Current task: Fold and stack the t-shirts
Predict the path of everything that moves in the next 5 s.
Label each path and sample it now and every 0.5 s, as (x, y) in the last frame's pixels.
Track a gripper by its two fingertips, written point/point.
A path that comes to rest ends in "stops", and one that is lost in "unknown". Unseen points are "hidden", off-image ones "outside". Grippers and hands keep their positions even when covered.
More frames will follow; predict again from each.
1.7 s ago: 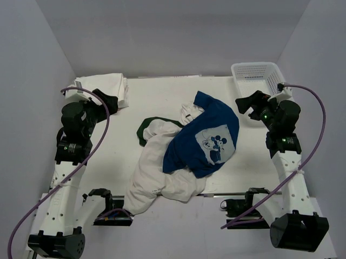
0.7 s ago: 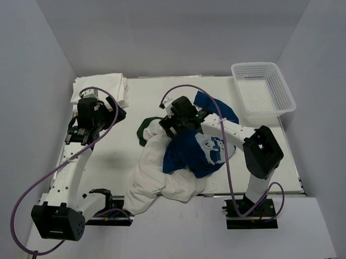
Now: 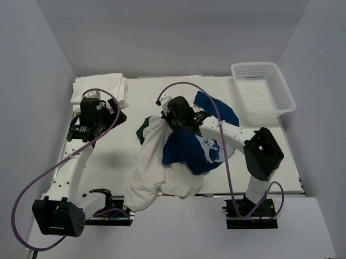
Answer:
white t-shirt with green sleeves: (161, 163) (189, 88) (220, 51) (252, 64) (256, 86) (260, 90) (262, 89) (262, 89) hidden hidden hidden
blue Mickey Mouse t-shirt: (202, 137) (203, 134) (204, 132) (204, 132) (204, 132) (204, 132) (204, 132) (203, 132) (219, 114) (249, 80) (249, 81)
white t-shirt with robot arm print: (195, 116) (195, 116) (195, 116) (195, 116) (195, 116) (195, 116) (195, 116) (196, 113) (210, 93) (235, 60) (234, 47)
robot's left gripper: (110, 124)/(125, 116) (113, 122)/(128, 114) (115, 121)/(130, 113) (116, 122)/(131, 114) (119, 123)/(134, 115) (120, 124)/(135, 117) (121, 125)/(136, 118) stops
robot's right gripper: (168, 122)/(168, 122) (184, 61)/(184, 61) outside (285, 5)/(285, 5) (284, 47)/(284, 47) (254, 78)/(271, 82) (196, 99)/(212, 98) (204, 114)/(205, 114) (219, 68)/(221, 68) (271, 10)/(274, 10) (267, 6)/(270, 6)

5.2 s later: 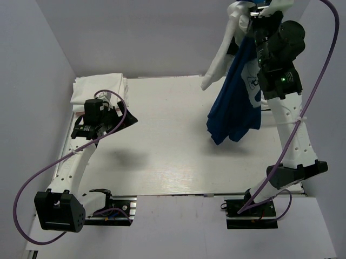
blue Mickey Mouse t-shirt: (242, 89) (222, 103) (203, 117) (187, 128) (187, 128) (203, 103) (229, 75) (246, 71) (255, 81) (260, 92) (261, 93)
white t-shirt with robot arm print: (228, 46) (204, 77) (180, 109) (159, 135) (159, 135) (166, 132) (170, 131) stops
robot's left gripper: (123, 126)/(137, 120) (119, 127)/(134, 120) (112, 127)/(128, 120) (112, 124)/(128, 117) (122, 124)/(136, 118) (122, 123)/(137, 116) (121, 120)/(136, 114) (120, 119)/(135, 113) (121, 122)/(136, 115) (128, 119)/(142, 111) (133, 131)/(146, 123)
robot's right gripper: (253, 6)/(255, 5) (198, 30)/(200, 29) (171, 108)/(183, 100) (176, 121)/(189, 115) (199, 142)/(212, 137) (203, 108)/(203, 108) (255, 4)/(255, 4) (258, 1)/(258, 1) (291, 12)/(291, 12) (269, 73)/(269, 73) (253, 72)/(269, 77)

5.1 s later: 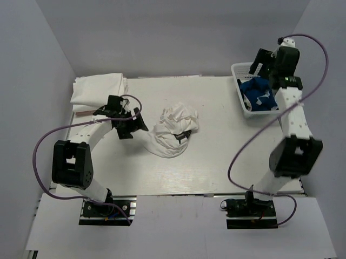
white t-shirt with robot arm print: (171, 131) (171, 131) (171, 131) (171, 132) (186, 114) (207, 103) (200, 129) (192, 135) (190, 133) (188, 131) (184, 127)
robot's left gripper: (133, 136)/(148, 129) (134, 146)/(149, 139) (151, 138)/(151, 138) (144, 135)/(144, 135) (115, 88)/(115, 88) (43, 70)/(43, 70) (72, 65)/(72, 65) (110, 124)/(117, 119) (107, 120)/(121, 110) (137, 122)/(152, 117) (142, 120)/(157, 116)
robot's right gripper: (250, 67)/(268, 72) (185, 113)/(197, 104) (165, 120)/(175, 110) (178, 112)/(178, 112) (253, 62)/(253, 62) (344, 51)/(344, 51) (325, 44)/(325, 44) (234, 69)/(237, 69) (211, 78)/(228, 76) (201, 132)/(216, 131) (208, 136)/(223, 135)

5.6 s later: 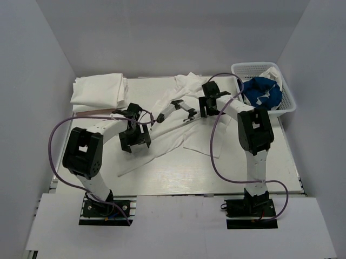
white t-shirt with robot arm print: (180, 121) (180, 121) (180, 121) (180, 121) (181, 120) (179, 111) (181, 78) (189, 75) (188, 65) (187, 54) (181, 53)
robot's left gripper: (131, 151)/(148, 146) (120, 167)/(136, 157) (117, 182)/(129, 169) (126, 172)/(126, 172) (126, 165)/(126, 165) (124, 119)/(124, 119) (89, 46)/(89, 46) (65, 23)/(65, 23) (79, 18)/(79, 18) (108, 14)/(108, 14) (105, 33)/(105, 33)
robot's right gripper: (207, 116)/(222, 114) (210, 121)/(227, 121) (206, 145)/(222, 143) (205, 155)/(221, 152) (211, 151)/(213, 151) (225, 103)/(225, 103) (283, 18)/(283, 18) outside outside outside (244, 9)/(244, 9)

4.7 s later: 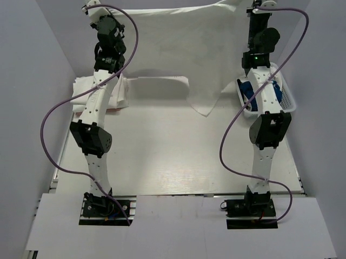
white t-shirt with robot arm print: (187, 50) (180, 69) (178, 89) (176, 102) (176, 114) (176, 126) (177, 132) (176, 136) (175, 143) (173, 149) (173, 149)
robot's left gripper: (107, 14)/(107, 14) (113, 66)/(113, 66) (117, 96)/(117, 96) (120, 122)/(120, 122) (120, 144)/(120, 144) (117, 162)/(117, 162) (114, 151)/(127, 138) (132, 138)/(144, 127) (122, 161)/(135, 149) (123, 125)/(138, 115) (130, 128)/(144, 121)
robot's right gripper: outside (231, 49)/(231, 49) (232, 77)/(232, 77) (233, 108)/(233, 108) (231, 145)/(231, 145) (232, 171)/(239, 174) (225, 147)/(243, 152) (209, 139)/(224, 142) (209, 159)/(224, 162) (207, 97)/(223, 96) (213, 117)/(223, 110)

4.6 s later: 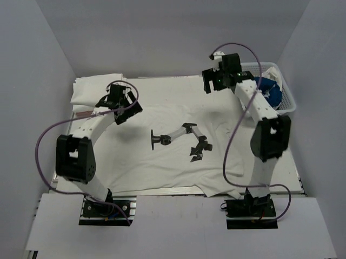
robot's left gripper: (126, 120)/(140, 111) (131, 129)/(145, 123) (132, 131)/(146, 125) (131, 133)/(145, 126) (131, 133)/(145, 126) (130, 133)/(144, 127) (127, 133)/(142, 126) (126, 139)/(141, 131) (125, 144)/(140, 137) (124, 145)/(139, 138) (121, 148)/(136, 141)
robot's right gripper: (205, 90)/(220, 85) (215, 117)/(223, 112) (216, 113)/(216, 113) (212, 98)/(225, 90) (215, 120)/(226, 114) (222, 111)/(222, 111) (183, 153)/(186, 150) (175, 145)/(187, 134) (187, 159)/(191, 156) (196, 129)/(196, 129) (218, 83)/(218, 83)

